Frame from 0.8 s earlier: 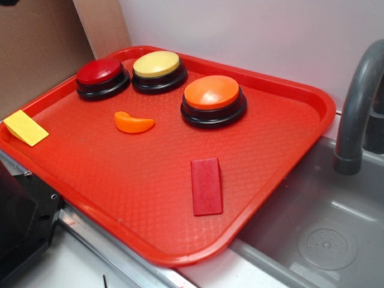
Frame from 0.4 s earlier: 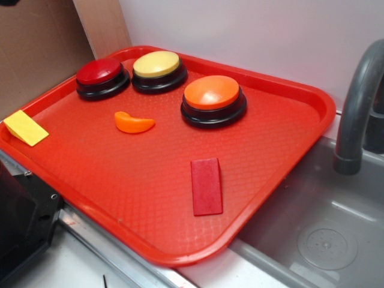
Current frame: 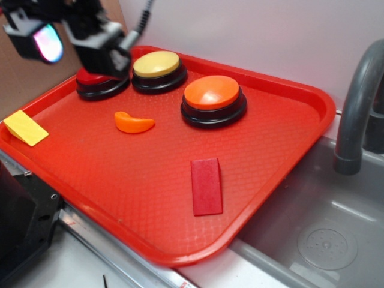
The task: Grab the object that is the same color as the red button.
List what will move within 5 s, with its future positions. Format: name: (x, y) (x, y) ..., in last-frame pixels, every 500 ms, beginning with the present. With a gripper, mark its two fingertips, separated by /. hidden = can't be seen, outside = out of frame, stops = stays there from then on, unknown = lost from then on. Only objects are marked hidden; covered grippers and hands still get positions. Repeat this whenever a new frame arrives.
red wedge block: (206, 187) (206, 185) (204, 176) (203, 168) (201, 164) (199, 162) (200, 161) (200, 160) (201, 155) stops
robot's right gripper: (61, 66)/(112, 76) (117, 145)/(178, 150) (163, 162)/(220, 164) (176, 183)/(230, 184) (181, 178)/(217, 177) (165, 126)/(216, 114) (179, 145)/(231, 133) (170, 157)/(221, 145) (175, 164)/(224, 154) (179, 162)/(220, 155) (163, 121)/(191, 120)

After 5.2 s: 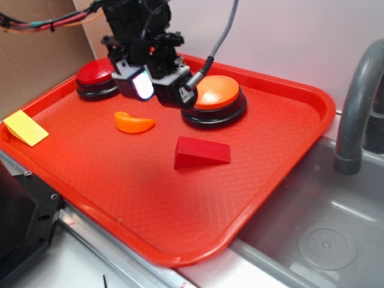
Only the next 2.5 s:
red wedge block: (201, 152) (201, 152) (201, 152) (199, 151) (196, 146) (158, 80)
robot's right gripper: (157, 105)/(188, 109) (176, 96)/(195, 120) (183, 129)/(197, 158) (187, 148)/(196, 174) (182, 143)/(191, 167) (116, 62)/(131, 81)

